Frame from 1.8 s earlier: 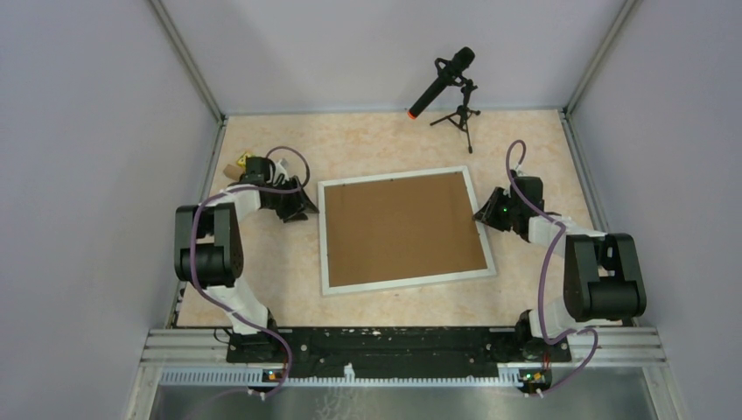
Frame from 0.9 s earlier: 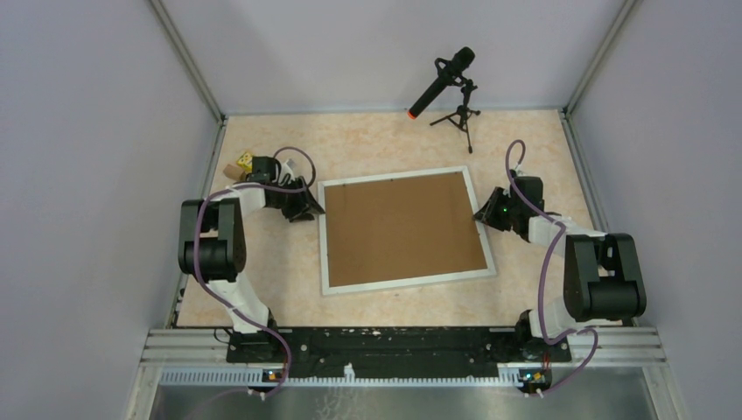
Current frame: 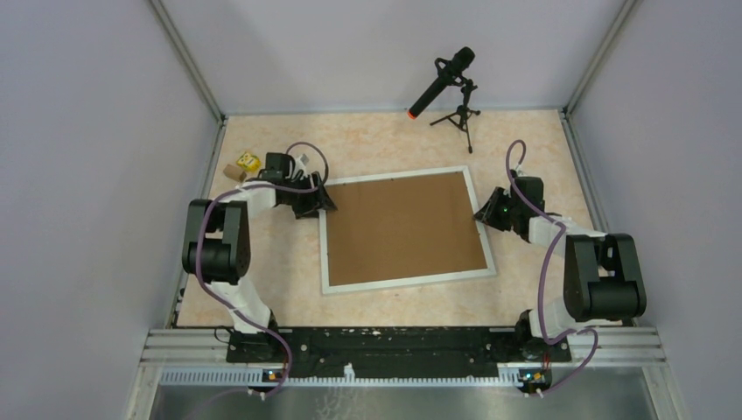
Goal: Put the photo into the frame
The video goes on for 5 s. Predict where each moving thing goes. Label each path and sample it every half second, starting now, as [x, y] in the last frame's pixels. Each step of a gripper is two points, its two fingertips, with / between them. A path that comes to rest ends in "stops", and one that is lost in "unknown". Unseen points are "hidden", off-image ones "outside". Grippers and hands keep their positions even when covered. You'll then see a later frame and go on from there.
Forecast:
white picture frame with brown backing: [401, 229] [401, 229] [400, 227] [400, 227] [401, 225] [401, 225] [403, 225] [412, 222] [414, 222] stops
robot's left gripper: [322, 215]/[336, 208] [320, 217]/[326, 213] [320, 216]/[324, 213] [321, 214]/[325, 212] [322, 210]/[327, 208] [320, 206]/[329, 207] [310, 217]/[332, 215] [321, 248]/[331, 244] [328, 242]/[335, 240] [330, 241]/[336, 238] [335, 236]/[343, 235]
robot's right gripper: [475, 217]/[480, 219] [475, 217]/[480, 219] [475, 217]/[479, 219] [475, 218]/[479, 219] [475, 218]/[479, 219] [475, 218]/[479, 220] [479, 218]/[483, 221] [490, 220]/[495, 223] stops

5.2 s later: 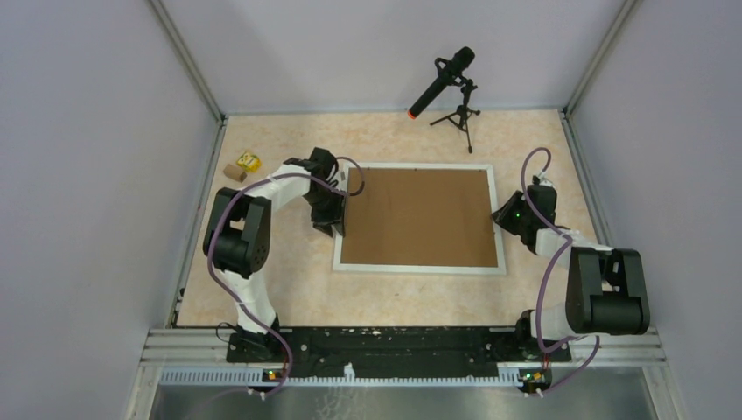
white picture frame with brown backing: [420, 217] [420, 217] [420, 220] [402, 216] [393, 215] [393, 216] [396, 220] stops
robot's left gripper: [334, 237]/[344, 236] [326, 218]/[352, 221] [364, 300]/[385, 288] [359, 264]/[376, 246] [321, 242]/[344, 227] [333, 246]/[356, 235] [335, 241]/[357, 228] [325, 219]/[350, 212] [314, 210]/[325, 205] [321, 208]/[329, 202] [316, 204]/[323, 196]
robot's right gripper: [494, 216]/[498, 219] [494, 217]/[498, 219] [494, 223]/[498, 226] [472, 235]/[476, 236] [438, 233]/[467, 233] [432, 184]/[448, 182] [456, 209]/[462, 209] [454, 231]/[468, 232] [456, 224]/[460, 224] stops

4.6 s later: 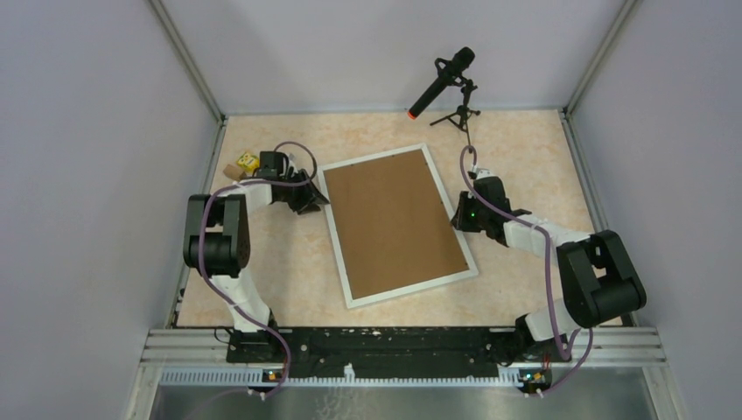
robot's left gripper: [320, 207]/[327, 201] [317, 203]/[324, 196] [319, 203]/[326, 196] [320, 202]/[327, 195] [321, 195]/[331, 188] [323, 186]/[335, 180] [322, 173]/[337, 175] [313, 187]/[327, 181] [324, 184]/[335, 179] [325, 179]/[336, 174] [325, 177]/[336, 173]

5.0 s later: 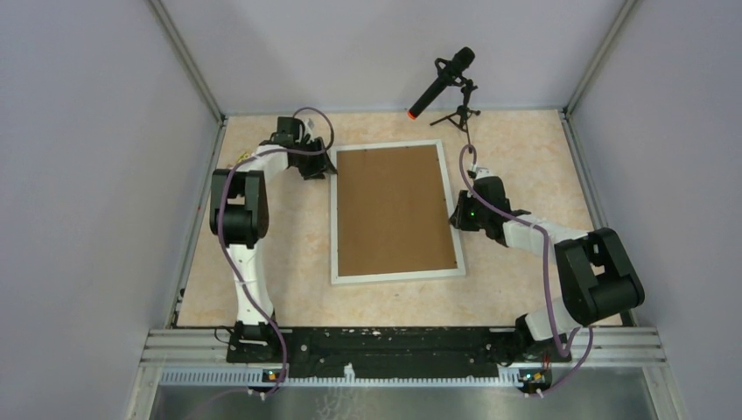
robot's left gripper: [325, 177]/[336, 173] [323, 178]/[336, 174] [329, 176]/[344, 172] [330, 188]/[349, 185] [322, 184]/[330, 180] [328, 181]/[334, 178] [330, 179]/[337, 175] [330, 179]/[337, 174] [330, 178]/[336, 174] [331, 178]/[337, 174] [331, 170]/[338, 167]

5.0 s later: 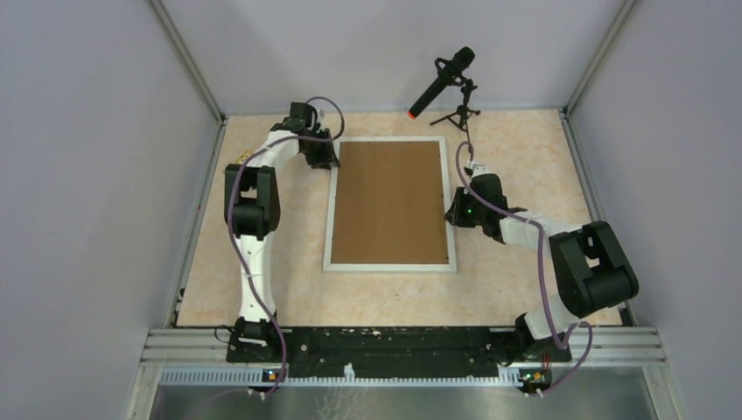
robot's left gripper: [331, 169]/[339, 166] [331, 163]/[341, 165] [313, 177]/[330, 174] [323, 198]/[331, 194] [326, 200]/[333, 196] [326, 199]/[335, 195] [327, 200]/[337, 196] [330, 200]/[345, 195] [320, 213]/[339, 210] [314, 238]/[324, 235] [319, 239]/[327, 236]

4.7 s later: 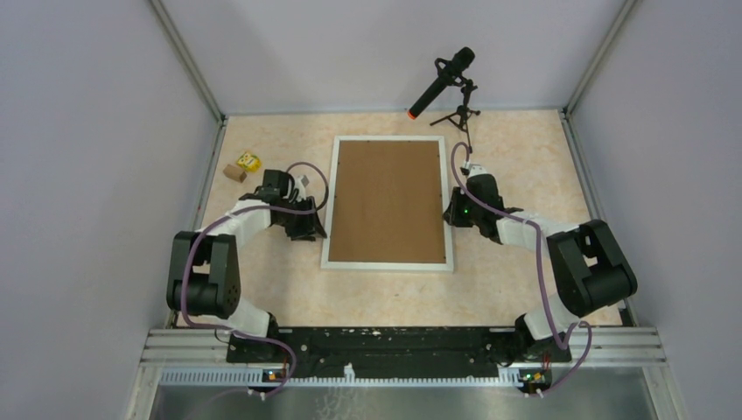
white picture frame with brown backing: [388, 202] [388, 202] [388, 202] [388, 202] [388, 202] [389, 212] [392, 220] stops
robot's left gripper: [316, 238]/[325, 235] [321, 239]/[329, 236] [322, 240]/[332, 237] [320, 241]/[334, 238] [314, 234]/[340, 232] [333, 296]/[355, 284] [321, 264]/[346, 249] [309, 257]/[333, 242] [315, 249]/[339, 235] [311, 228]/[337, 217] [290, 219]/[318, 209]
robot's right gripper: [445, 217]/[448, 217] [445, 217]/[448, 217] [445, 217]/[448, 217] [445, 217]/[448, 217] [445, 217]/[449, 217] [442, 236]/[445, 237] [418, 281]/[428, 282] [451, 190]/[479, 194] [455, 176]/[471, 178] [467, 222]/[480, 225] [470, 229]/[484, 233]

